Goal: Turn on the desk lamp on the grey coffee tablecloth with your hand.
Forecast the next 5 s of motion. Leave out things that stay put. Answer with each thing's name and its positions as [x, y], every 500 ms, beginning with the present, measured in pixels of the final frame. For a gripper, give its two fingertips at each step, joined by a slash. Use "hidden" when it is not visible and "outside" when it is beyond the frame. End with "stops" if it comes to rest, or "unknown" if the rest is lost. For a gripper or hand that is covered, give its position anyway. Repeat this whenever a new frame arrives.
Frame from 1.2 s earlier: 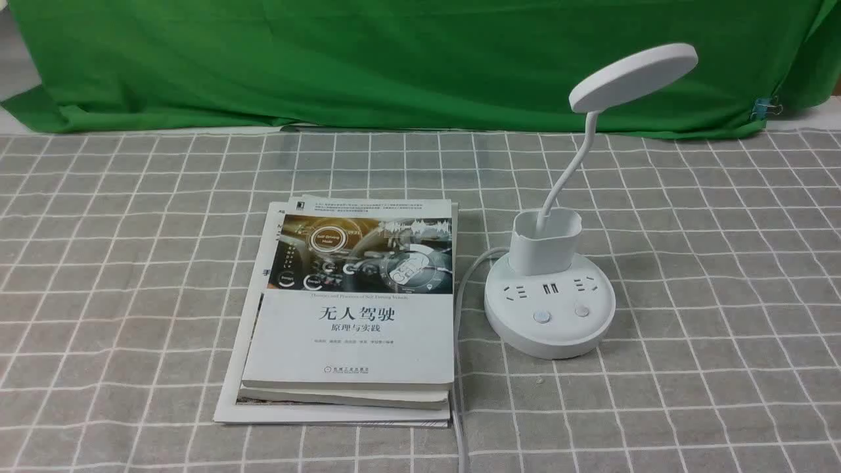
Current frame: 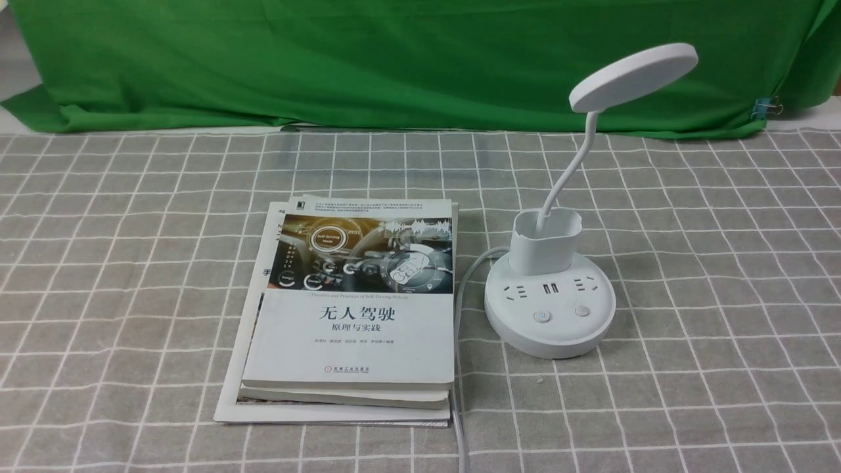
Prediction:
robot's right gripper: outside outside outside [648, 309]/[651, 308] [600, 306]/[602, 305] [586, 294]/[589, 293] [581, 298]/[584, 298] [609, 286]/[612, 285] [708, 369]/[712, 367] [776, 356]/[784, 352] outside

